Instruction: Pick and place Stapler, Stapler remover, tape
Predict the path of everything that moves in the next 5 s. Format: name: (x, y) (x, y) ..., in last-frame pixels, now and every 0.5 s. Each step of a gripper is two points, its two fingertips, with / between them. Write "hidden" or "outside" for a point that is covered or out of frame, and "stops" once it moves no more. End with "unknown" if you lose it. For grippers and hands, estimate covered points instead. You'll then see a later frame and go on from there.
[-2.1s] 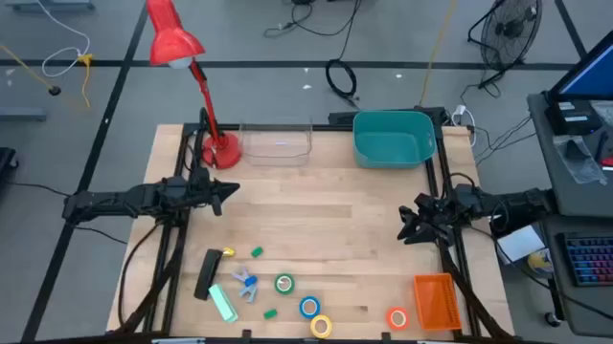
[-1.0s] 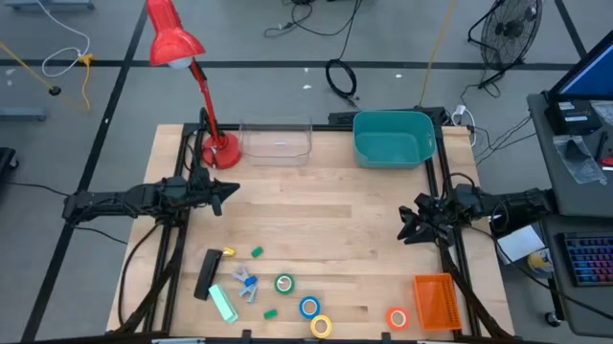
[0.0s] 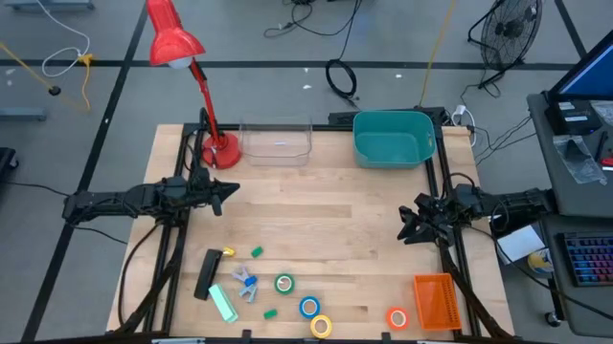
robot's left gripper: (241, 186)/(241, 187) (241, 186)/(241, 187) (241, 186)/(241, 187) (238, 176)/(239, 177) (213, 142)/(213, 142) (199, 160)/(198, 161) (223, 218)/(222, 219) (213, 246)/(213, 247) (236, 257)/(235, 258) (254, 268)/(250, 278) (242, 262)/(240, 269)
robot's right gripper: (402, 243)/(397, 240) (392, 203)/(389, 202) (397, 174)/(395, 175) (398, 172)/(396, 173) (400, 168)/(398, 169) (401, 166)/(399, 167) (402, 165)/(400, 166) (398, 167)/(397, 167) (394, 170)/(394, 170) (392, 172)/(392, 173) (390, 175)/(390, 176)

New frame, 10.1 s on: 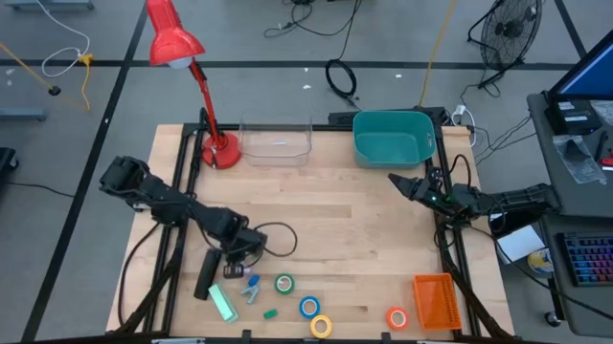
lavender staple remover: (244, 269) (267, 242) (306, 204) (342, 221) (360, 245) (365, 253) (371, 260) hidden hidden hidden hidden
robot's left gripper: (238, 259)/(238, 259) (262, 237)/(262, 237) (300, 196)/(300, 196) (322, 179)/(322, 179) (322, 186)/(322, 186) (308, 196)/(308, 196) (302, 208)/(302, 208) (301, 226)/(301, 226) (302, 236)/(302, 236) (298, 239)/(298, 239) (298, 238)/(298, 239)
robot's right gripper: (389, 178)/(388, 178) (389, 177)/(389, 178) (391, 177)/(388, 178) (374, 170)/(370, 176) (367, 179)/(364, 183) (372, 245)/(373, 241) (383, 262)/(386, 249) (391, 261)/(389, 243) (377, 274)/(376, 256) (371, 268)/(373, 250) (360, 253)/(366, 238)

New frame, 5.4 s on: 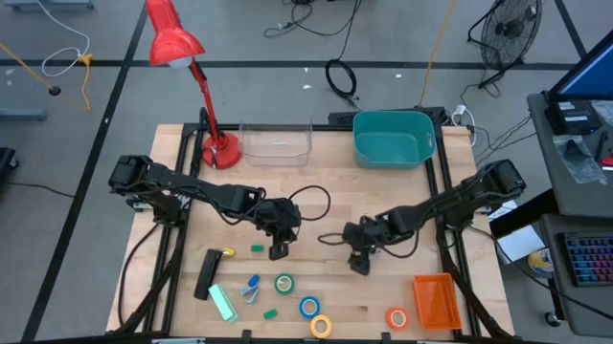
robot's right gripper: (348, 261)/(352, 245) (366, 255)/(369, 238) (363, 254)/(367, 238) (374, 248)/(378, 232) (374, 249)/(379, 233) (373, 246)/(377, 237) (373, 249)/(376, 242) (380, 249)/(380, 248) (375, 247)/(375, 247) (351, 234)/(351, 234) (409, 252)/(409, 252)

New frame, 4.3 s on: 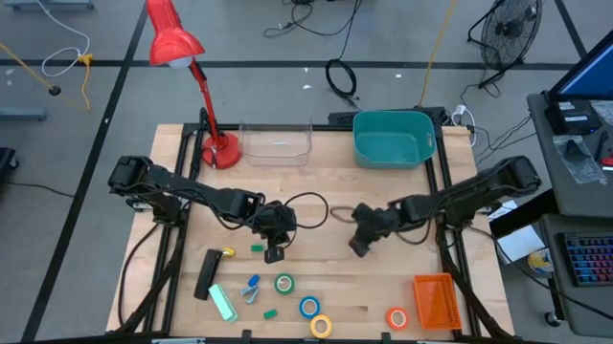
lavender staple remover: hidden hidden (418, 268) hidden hidden hidden hidden hidden (441, 307) stops
robot's left gripper: (290, 241)/(290, 242) (287, 242)/(287, 243) (287, 241)/(287, 243) (286, 242)/(286, 244) (285, 244)/(285, 246) (282, 244)/(282, 246) (283, 244)/(283, 245) (287, 243)/(287, 244) (295, 242)/(295, 244) (314, 239)/(315, 240) (294, 237)/(294, 237)
robot's right gripper: (352, 237)/(352, 237) (389, 242)/(389, 242) (429, 267)/(429, 267) (439, 290)/(439, 290) (442, 289)/(442, 289) (444, 291)/(444, 291) (440, 295)/(444, 293) (431, 283)/(437, 281) (397, 246)/(401, 245) (371, 218)/(374, 216) (359, 196)/(362, 194)

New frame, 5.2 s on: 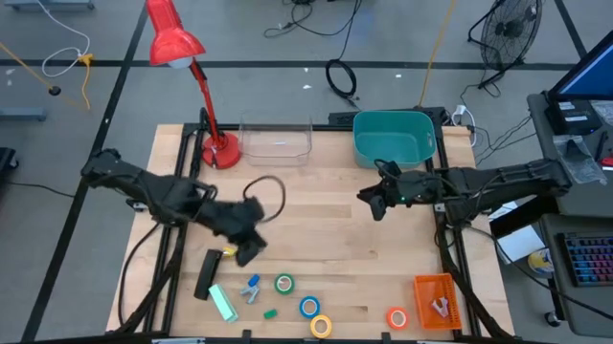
robot's left gripper: (266, 247)/(266, 248) (232, 276)/(234, 279) (231, 283)/(236, 295) (242, 287)/(248, 297) (244, 274)/(250, 284) (256, 253)/(263, 262) (273, 264)/(277, 274) (280, 267)/(283, 278) (281, 269)/(284, 280) (279, 272)/(282, 282) (286, 267)/(286, 269)

